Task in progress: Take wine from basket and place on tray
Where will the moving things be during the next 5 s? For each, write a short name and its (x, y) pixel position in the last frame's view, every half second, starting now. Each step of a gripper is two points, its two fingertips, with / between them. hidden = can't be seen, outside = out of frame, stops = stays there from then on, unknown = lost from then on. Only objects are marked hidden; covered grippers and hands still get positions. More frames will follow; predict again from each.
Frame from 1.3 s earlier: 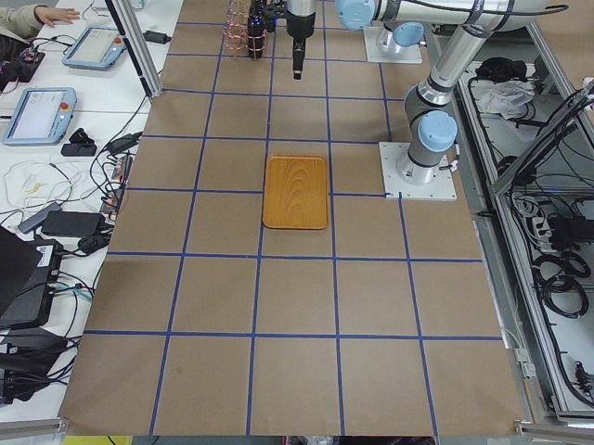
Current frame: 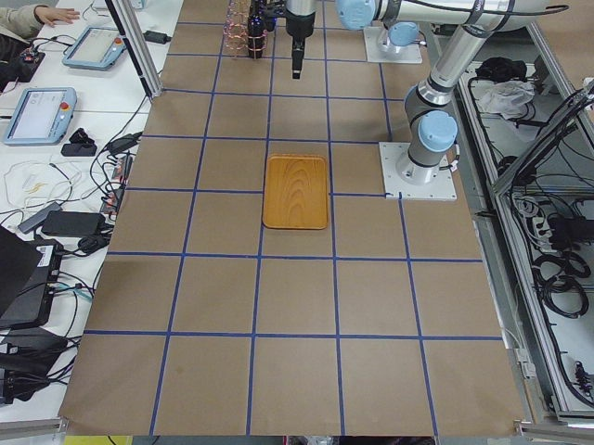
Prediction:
dark wine bottle: (257, 22) (257, 22) (257, 22) (257, 22) (258, 18) (260, 13) (261, 8) hidden hidden (305, 95) (310, 100)
robot's left gripper: (296, 79)/(298, 61) (296, 79)/(298, 61) (296, 79)/(298, 61) (296, 79)/(298, 61) (295, 79)/(297, 61) (294, 79)/(296, 61) (294, 82)/(295, 64) (291, 99)/(290, 79) (295, 115)/(294, 94) (299, 117)/(299, 96) (301, 121)/(301, 100)
robot's right gripper: outside outside outside outside outside outside outside (289, 26)/(290, 20) (289, 52)/(291, 46) (302, 72)/(305, 67) (318, 82)/(321, 77)

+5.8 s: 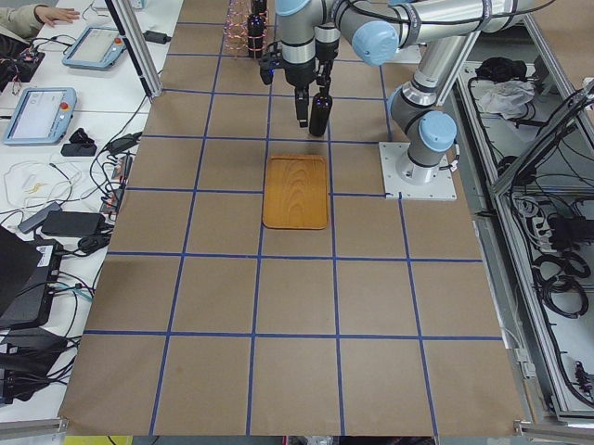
dark wine bottle: (320, 110) (320, 110) (320, 110) (320, 110) (320, 110) (320, 110) (320, 110) (320, 110) (320, 110) (317, 113) (309, 120)
robot's left gripper: (305, 127)/(305, 107) (308, 133)/(309, 113) (304, 129)/(305, 108) (302, 99)/(303, 80) (307, 85)/(309, 67) (312, 89)/(315, 71) (317, 95)/(319, 78) (321, 96)/(323, 82) (324, 96)/(325, 83) (324, 93)/(324, 87) (318, 90)/(319, 83)
robot's right gripper: (324, 92)/(327, 86) (324, 93)/(330, 78) (309, 70)/(316, 55) (286, 21)/(290, 7) outside outside stops

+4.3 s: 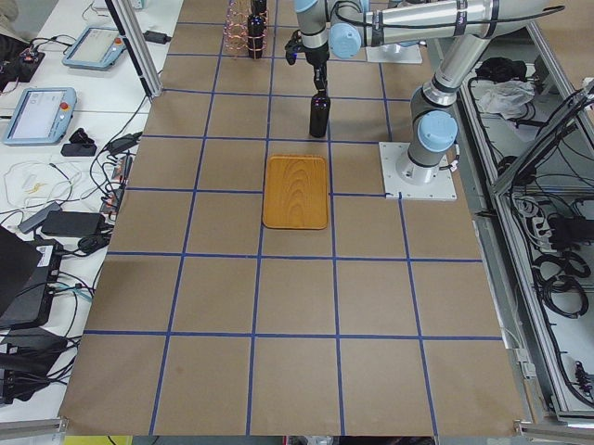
dark wine bottle: (320, 110) (312, 118) (304, 125) (297, 135) (295, 157) (294, 169) stops
robot's left gripper: (324, 95)/(325, 84) (322, 92)/(323, 86) (308, 91)/(310, 85) (302, 124)/(304, 116) (299, 143)/(301, 135) (295, 151)/(298, 143) (295, 153)/(298, 144) (298, 143)/(301, 122) (303, 108)/(301, 89) (295, 87)/(294, 69) (291, 82)/(291, 62)

